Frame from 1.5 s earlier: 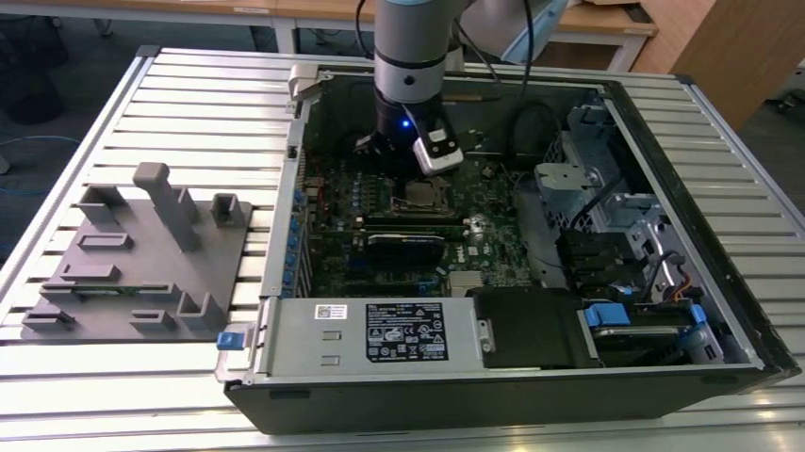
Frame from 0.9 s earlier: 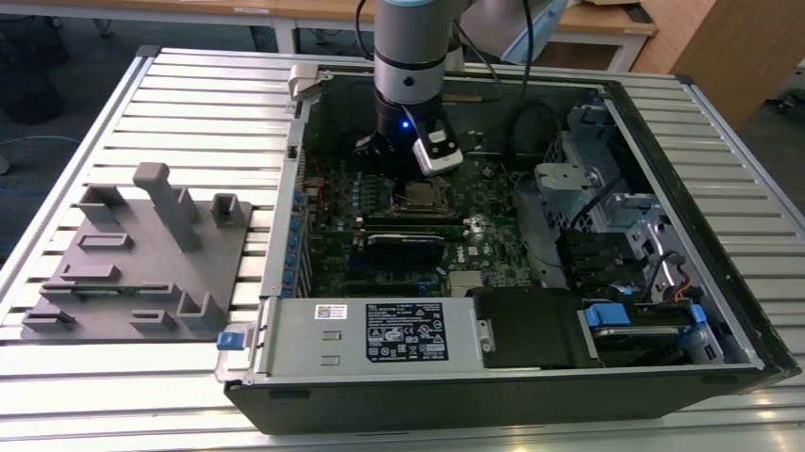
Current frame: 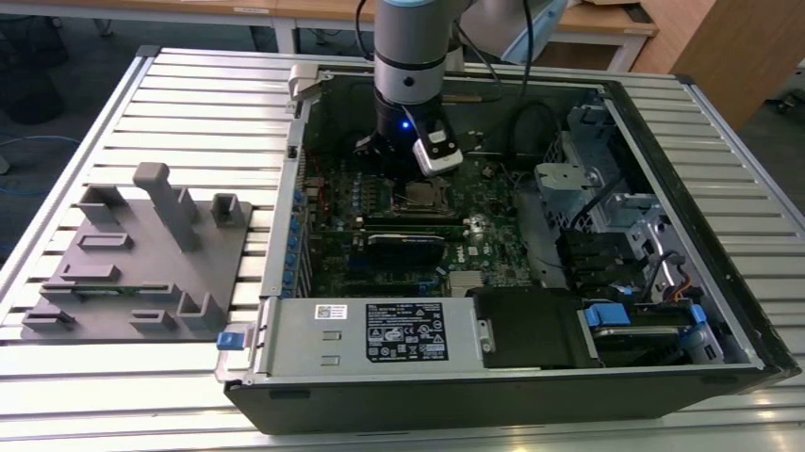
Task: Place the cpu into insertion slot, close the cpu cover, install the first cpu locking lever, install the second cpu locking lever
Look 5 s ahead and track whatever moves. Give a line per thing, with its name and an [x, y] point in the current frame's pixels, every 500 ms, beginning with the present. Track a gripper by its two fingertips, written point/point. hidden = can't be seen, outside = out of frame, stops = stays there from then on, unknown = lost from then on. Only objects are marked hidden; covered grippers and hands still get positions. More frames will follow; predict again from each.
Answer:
gripper: [402, 201]/[402, 201] [402, 200]/[402, 200] [403, 197]/[403, 197] [403, 195]/[403, 195] [407, 195]/[407, 195] [416, 195]/[416, 195] stops

